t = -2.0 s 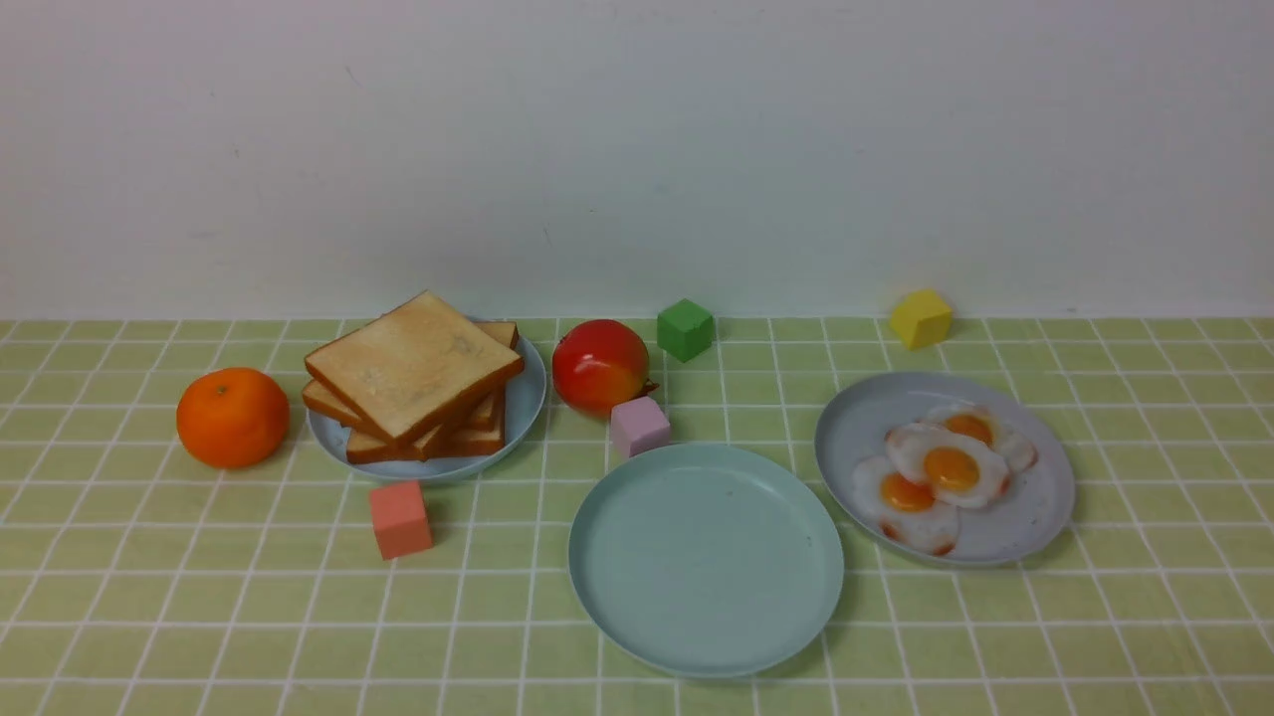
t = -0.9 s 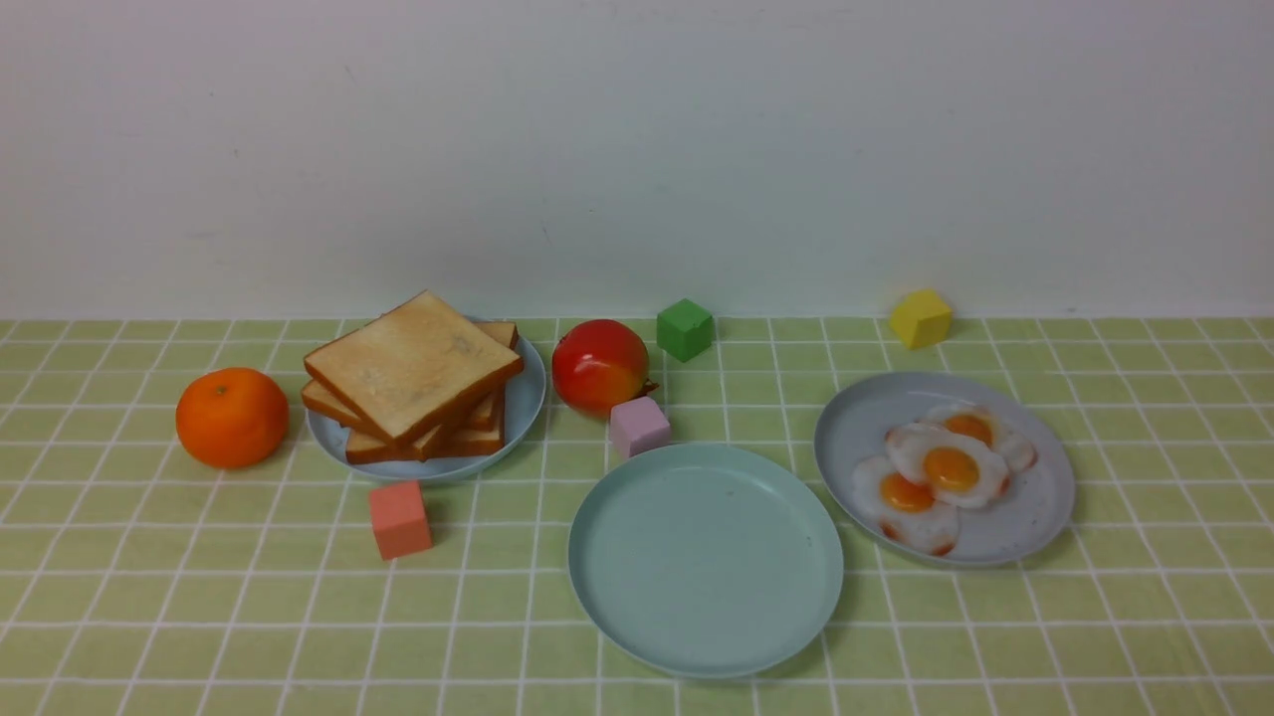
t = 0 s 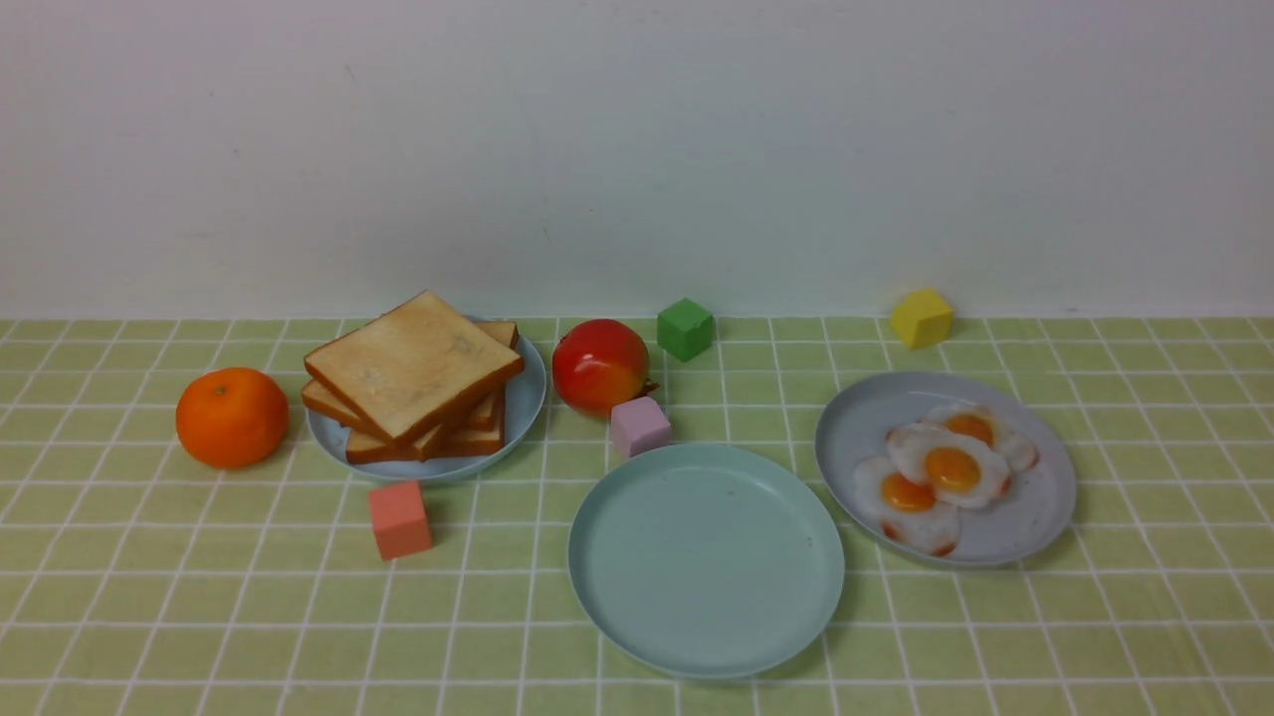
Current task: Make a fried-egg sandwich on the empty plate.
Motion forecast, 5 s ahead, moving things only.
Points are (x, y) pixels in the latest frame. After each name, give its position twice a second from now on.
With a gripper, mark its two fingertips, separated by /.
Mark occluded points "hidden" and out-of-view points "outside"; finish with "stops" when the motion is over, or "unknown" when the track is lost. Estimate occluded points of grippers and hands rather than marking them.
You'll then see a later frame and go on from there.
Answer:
toast slice: (414, 366) (414, 366) (414, 366) (414, 366) (415, 365) (417, 363) (429, 352) (520, 350) (710, 511) (708, 550) (707, 557)
robot's left gripper: outside outside (117, 416)/(159, 390) (266, 359)/(305, 349) (270, 329)/(311, 311) (302, 360)/(347, 341) (327, 351)/(331, 350) (432, 281)/(435, 280) (647, 438)/(650, 439) (621, 455)/(661, 473) (604, 346)/(662, 367)
robot's right gripper: outside outside outside (1060, 479)/(1105, 481) (1071, 515)/(1116, 513) (1061, 511)/(1105, 510) (1059, 507)/(1103, 506) (1065, 493)/(1109, 491) (1082, 475)/(1128, 473) (1065, 439)/(1121, 442) (1105, 415)/(1206, 477)

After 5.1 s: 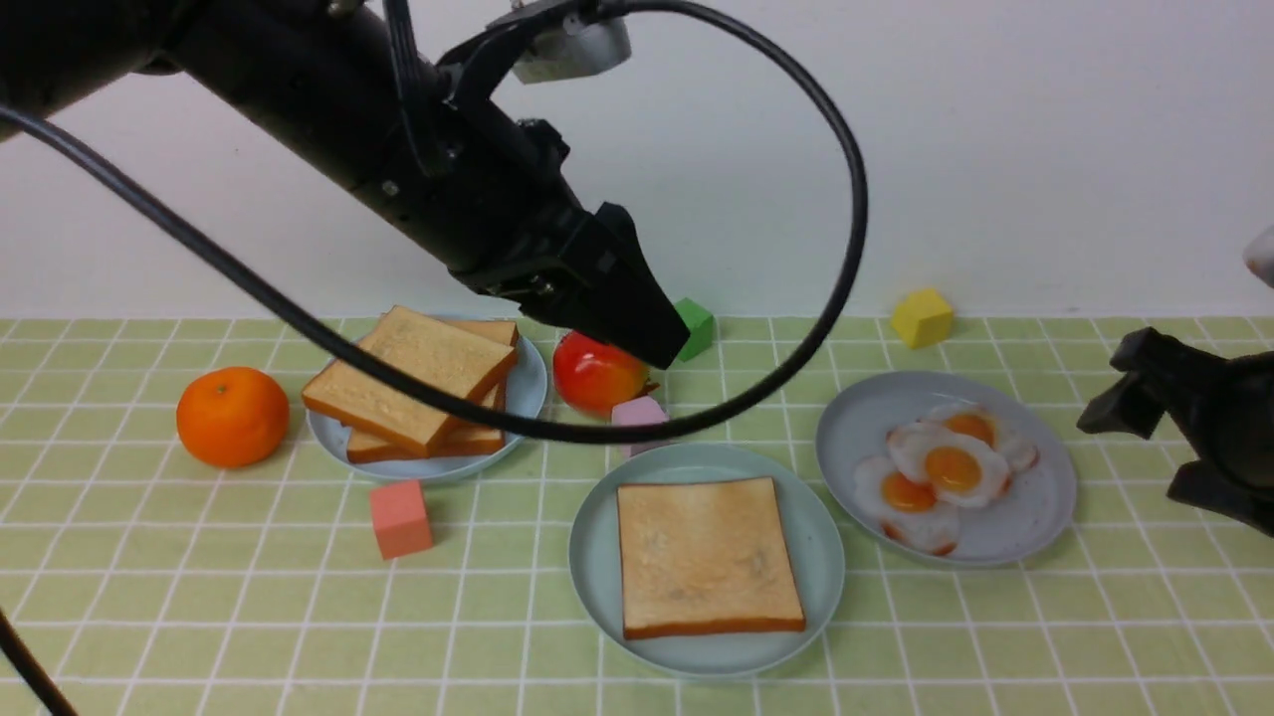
fried egg: (948, 463) (948, 463) (948, 463) (946, 459) (946, 451) (947, 430) (843, 477) (713, 541) (717, 559) stops
robot's left gripper: (627, 330)/(676, 351) (740, 439)/(747, 444) (730, 445)/(736, 448) (719, 462)/(726, 467) (648, 474)/(656, 479) (593, 430)/(604, 437) (535, 532)/(547, 539) (454, 542)/(468, 548) (449, 456)/(464, 460) (264, 385)/(288, 369) (288, 337)/(354, 307)
robot's right gripper: (1087, 419)/(1174, 480) (1003, 410)/(1052, 468) (983, 449)/(1020, 511) (978, 480)/(996, 514) (983, 494)/(989, 505) (990, 454)/(995, 463) (853, 466)/(858, 474) (762, 535)/(774, 546) (865, 350)/(914, 376) (894, 537)/(958, 469) (901, 631)/(974, 543)

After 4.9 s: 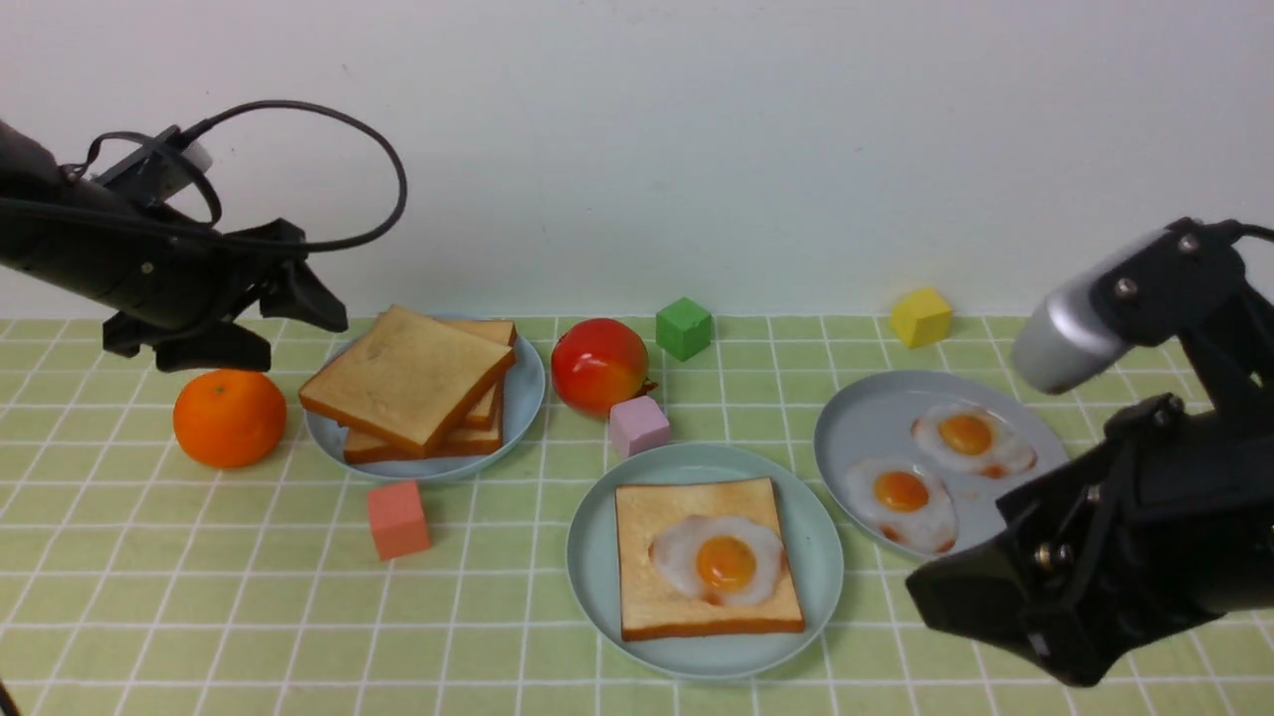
toast slice: (408, 378) (408, 378) (405, 373) (410, 375) (417, 379) (423, 381) (425, 381) (463, 390) (650, 441) (735, 478) (752, 505)
robot's left gripper: (275, 355)/(342, 319) (312, 356)/(368, 334) (323, 371)/(323, 371) (337, 367)/(337, 367) (347, 348)/(347, 348) (327, 381)/(348, 375) (333, 399)/(358, 390) (369, 361)/(371, 360) (554, 404)/(557, 403) (683, 490)/(686, 489) (678, 526)/(682, 524)
robot's right gripper: (925, 596)/(1004, 521) (872, 681)/(937, 578) (869, 671)/(933, 571) (869, 667)/(933, 567) (882, 650)/(952, 555) (877, 635)/(948, 541) (878, 622)/(949, 528) (879, 621)/(950, 528) (923, 556)/(1006, 502) (1040, 481)/(1040, 481) (1060, 468)/(1060, 467)

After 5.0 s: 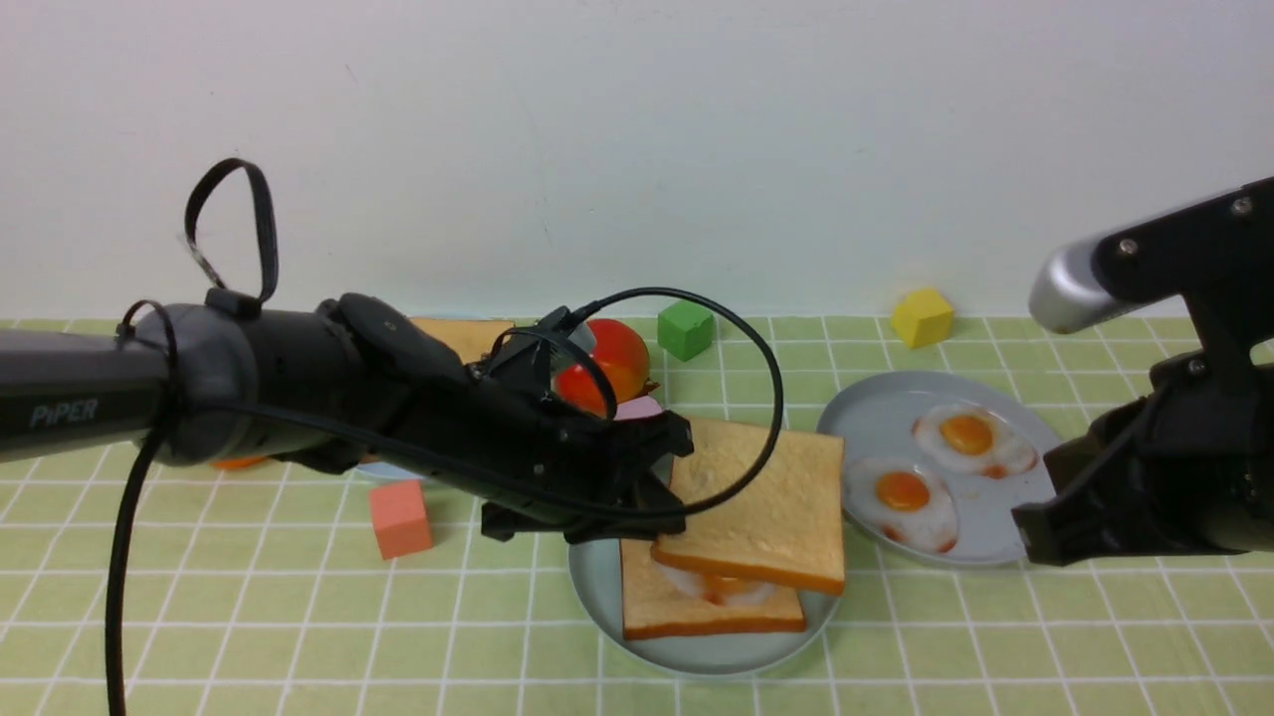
toast slice: (752, 505) (739, 517) (723, 531) stops
robot's left gripper: (678, 526)/(682, 524) (642, 571)/(646, 569) (640, 574)/(663, 558) (607, 600)/(684, 568) (539, 572)/(588, 568) outside outside (113, 684)/(113, 684) outside stops
robot's right gripper: (1060, 468)/(1060, 467) (1060, 469)/(1061, 468) (1039, 483)/(1043, 482) (1043, 499)/(1059, 494) (1142, 578)/(1164, 574) outside outside outside outside stops

